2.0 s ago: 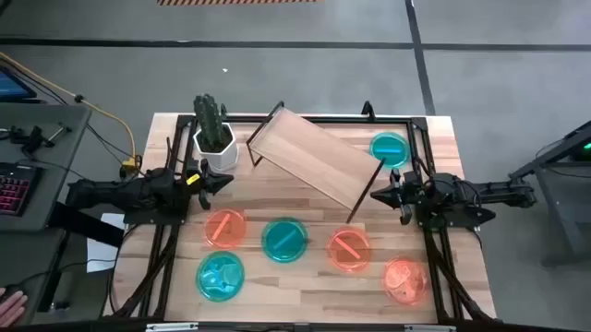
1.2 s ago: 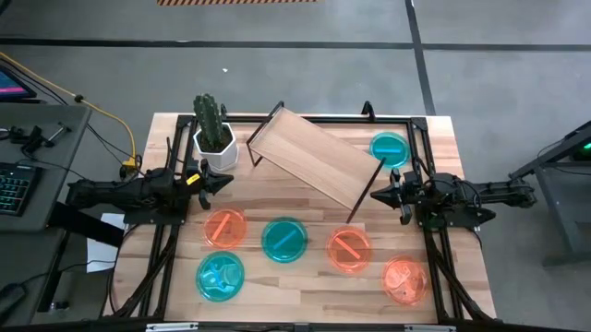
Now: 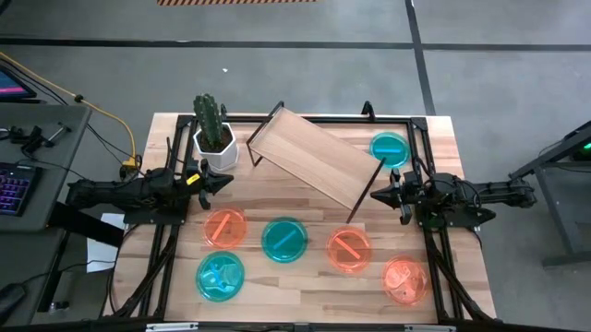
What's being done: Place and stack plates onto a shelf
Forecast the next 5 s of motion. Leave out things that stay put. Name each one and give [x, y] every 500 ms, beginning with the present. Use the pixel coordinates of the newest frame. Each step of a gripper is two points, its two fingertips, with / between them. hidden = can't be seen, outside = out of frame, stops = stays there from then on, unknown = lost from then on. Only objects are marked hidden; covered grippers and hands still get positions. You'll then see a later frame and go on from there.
robot's right gripper: [370, 196]/[370, 196] [370, 196]/[370, 196] [370, 196]/[370, 196] [382, 167]/[382, 167] [401, 128]/[401, 128] [404, 138]/[411, 141] [404, 153]/[410, 157] [405, 162]/[410, 167] [401, 162]/[406, 167] [404, 162]/[404, 162] [405, 147]/[405, 147]

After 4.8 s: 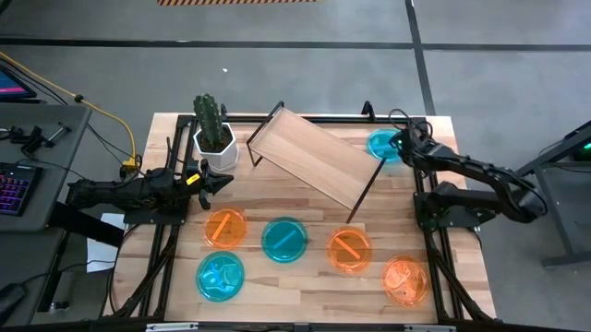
teal translucent plate: [386, 147] [383, 145] [383, 145] [382, 145] [383, 143] [382, 133] [379, 118] [361, 137] [343, 160] [343, 164] [342, 168]
robot's right gripper: [404, 152]/[404, 152] [406, 145]/[406, 145] [401, 152]/[405, 155] [395, 150]/[401, 156] [398, 151]/[400, 152] [399, 137]/[399, 137] [400, 125]/[400, 125] [373, 120]/[373, 120] [350, 147]/[350, 147] [352, 148]/[352, 148] [355, 148]/[355, 148]

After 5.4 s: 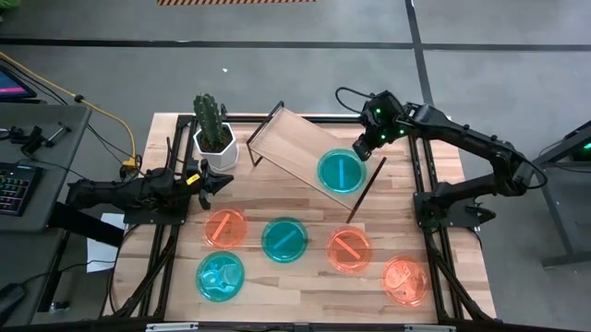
robot's left gripper: [233, 178]/[233, 178] [233, 178]/[233, 178] [233, 178]/[233, 178] [233, 178]/[233, 178] [233, 178]/[233, 178] [233, 178]/[233, 178] [228, 168]/[228, 168] [232, 182]/[232, 183] [234, 201]/[236, 210] [244, 206]/[241, 216] [241, 212]/[238, 220]
robot's right gripper: [353, 148]/[354, 147] [345, 175]/[345, 175] [337, 181]/[337, 181] [342, 178]/[342, 178] [339, 173]/[339, 173] [355, 155]/[355, 155] [357, 148]/[357, 148] [358, 142]/[358, 142] [356, 147]/[356, 147] [356, 154]/[356, 154] [356, 160]/[356, 160]

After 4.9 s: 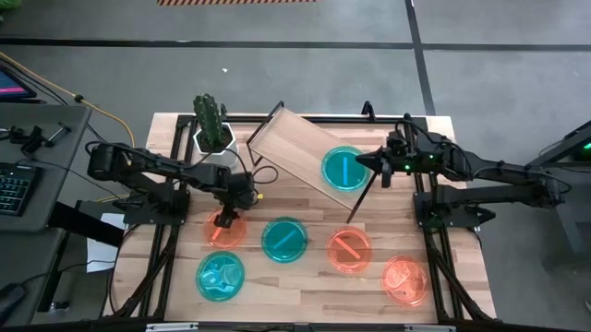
orange translucent plate: [225, 228] [237, 228] [259, 206] [290, 167] [307, 144] [302, 144] stops
teal translucent plate: [220, 276] [218, 284] stops
robot's left gripper: [242, 211]/[238, 220] [239, 214]/[239, 215] [245, 191]/[245, 191] [286, 132]/[286, 132] [280, 128]/[280, 128] [273, 132]/[273, 132] [274, 131]/[275, 131] [275, 126]/[279, 128] [283, 146]/[285, 152] [249, 224]/[248, 230] [224, 284]/[224, 285]

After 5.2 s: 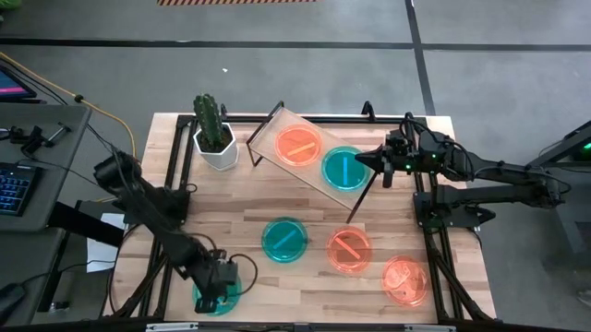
teal translucent plate: [217, 289] [224, 272] [233, 254] [235, 246] stops
robot's left gripper: [221, 292]/[221, 292] [224, 284]/[224, 284] [242, 241]/[242, 241] [245, 221]/[245, 221] [269, 175]/[269, 175] [270, 168]/[270, 168] [264, 164]/[264, 164] stops
robot's right gripper: [355, 157]/[355, 157] [355, 159]/[355, 159] [355, 159]/[355, 159] [358, 159]/[358, 159] [358, 158]/[358, 158] [358, 158]/[358, 158] [359, 153]/[359, 153] [360, 150]/[360, 150] [360, 152]/[360, 152] [365, 201]/[364, 199] [381, 240]/[385, 237]

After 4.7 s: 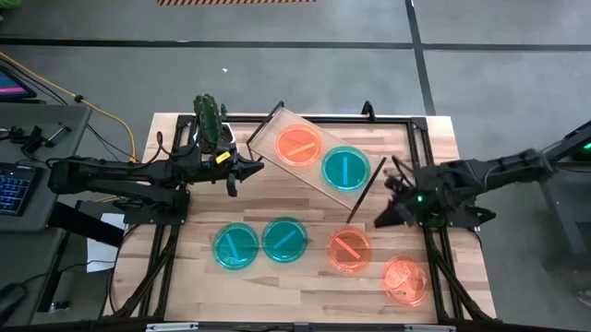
orange translucent plate: [349, 249] [349, 249] [349, 249] [349, 249] [349, 249] [348, 259] [344, 263] [333, 225] [321, 177] [307, 138] [300, 138]
robot's left gripper: [264, 165]/[264, 165] [264, 164]/[264, 164] [264, 163]/[264, 163] [264, 162]/[264, 162] [264, 162]/[264, 162] [264, 162]/[264, 162] [264, 160]/[264, 160] [263, 156]/[263, 156] [262, 154]/[262, 154] stops
robot's right gripper: [376, 226]/[376, 223] [378, 244]/[383, 242] [368, 243]/[374, 242] [364, 245]/[371, 244] [366, 245]/[369, 244] [368, 250]/[368, 250] [365, 255]/[365, 255] [344, 202]/[344, 202] [342, 165]/[342, 165] [330, 137]/[330, 137] [319, 128]/[319, 128]

